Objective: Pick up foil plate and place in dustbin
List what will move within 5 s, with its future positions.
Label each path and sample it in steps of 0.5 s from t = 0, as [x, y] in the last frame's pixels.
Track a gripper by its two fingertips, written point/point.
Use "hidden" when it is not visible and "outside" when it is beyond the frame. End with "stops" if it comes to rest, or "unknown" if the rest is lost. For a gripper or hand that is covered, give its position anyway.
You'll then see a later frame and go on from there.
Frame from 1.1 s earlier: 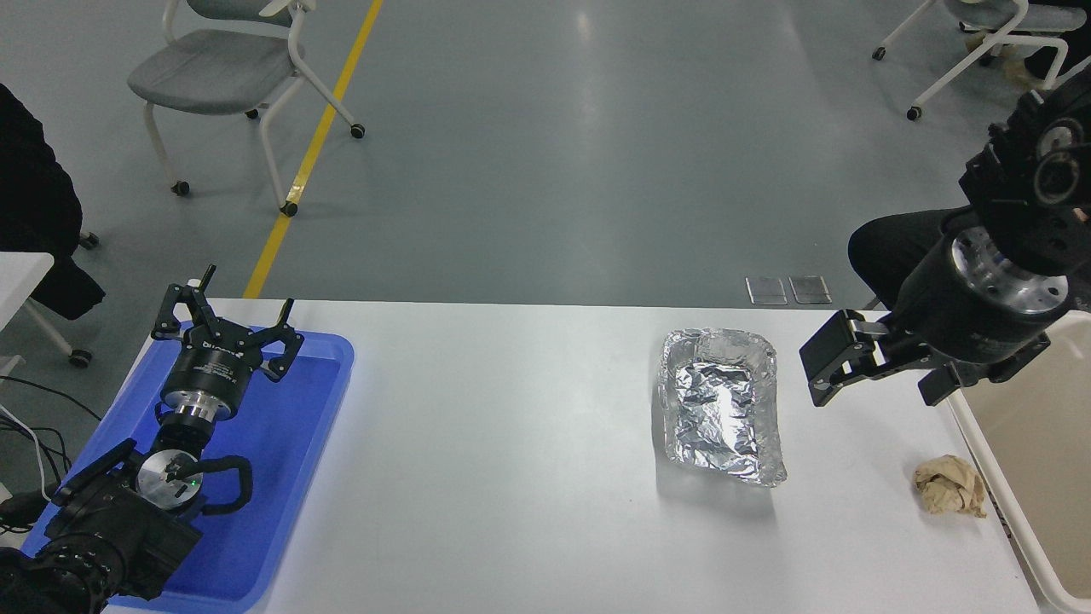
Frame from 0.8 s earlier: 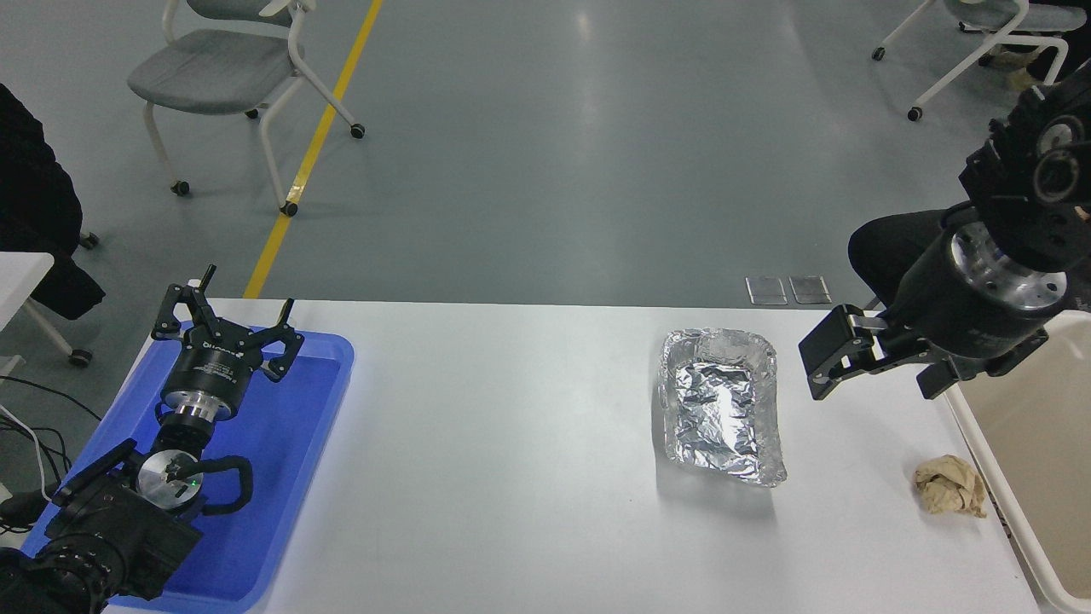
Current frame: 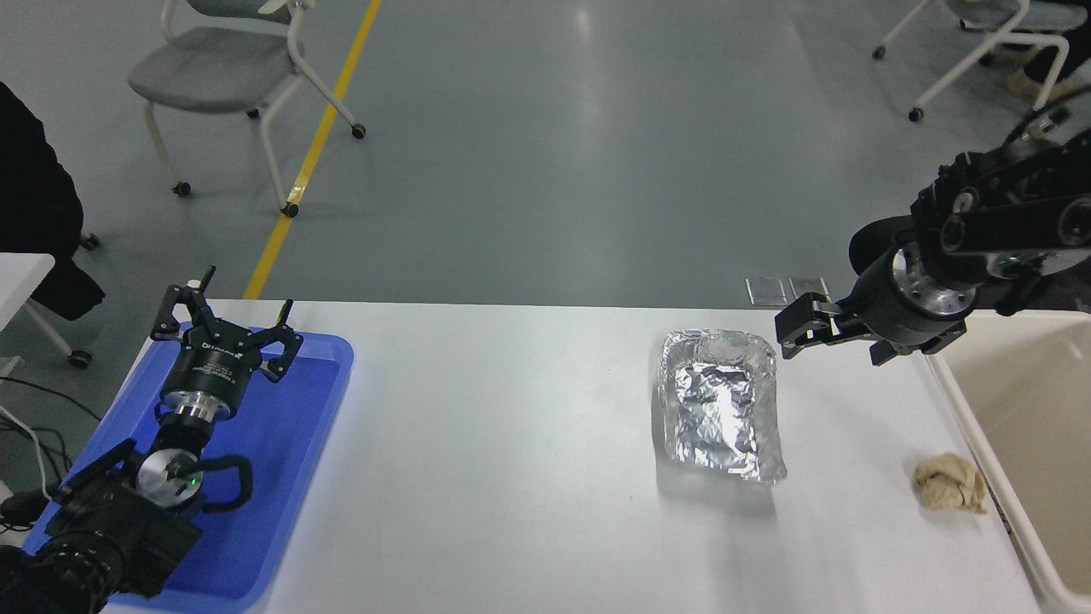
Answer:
aluminium foil plate: [721, 406] [721, 406] [721, 406] [715, 407] [711, 378] [763, 292] [825, 241] [923, 233] [1059, 268] [1089, 340] [1079, 386]
robot's right gripper: [796, 351]/[878, 356] [764, 380]/[832, 389] [740, 408]/[781, 415] [759, 415]/[759, 415] [746, 390]/[746, 390] [816, 293]/[816, 293] [886, 224]/[886, 224] [957, 215]/[957, 215] outside outside outside

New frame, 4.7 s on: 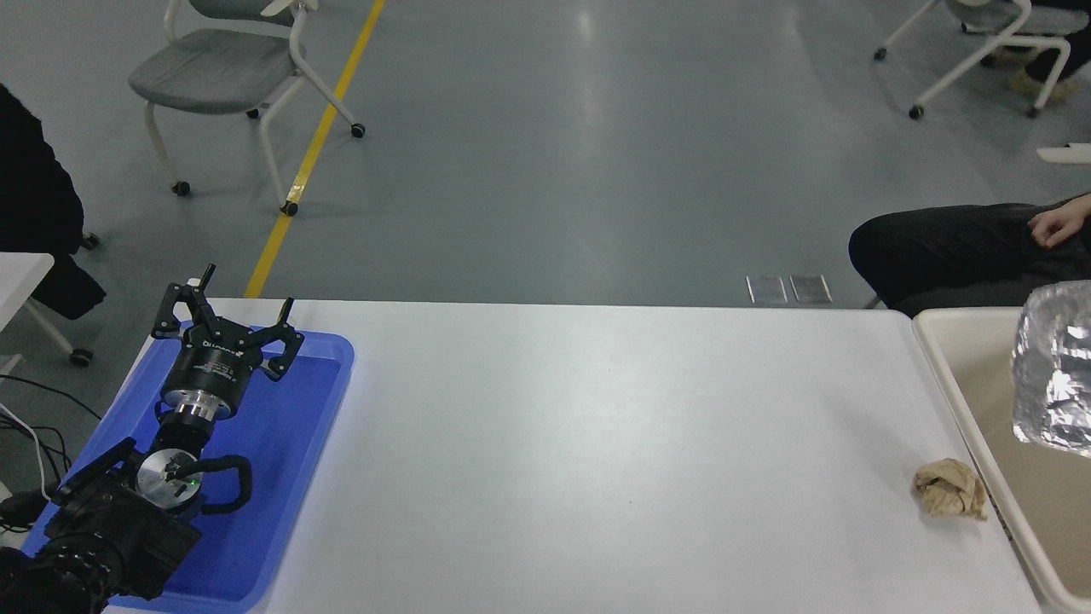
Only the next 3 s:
aluminium foil plate: [1089, 372] [1071, 396] [1059, 409] hidden hidden hidden hidden
robot's right gripper: outside outside outside [1028, 373]/outside [936, 352]/[1015, 361] [840, 361]/[918, 359] [773, 355]/[855, 350]

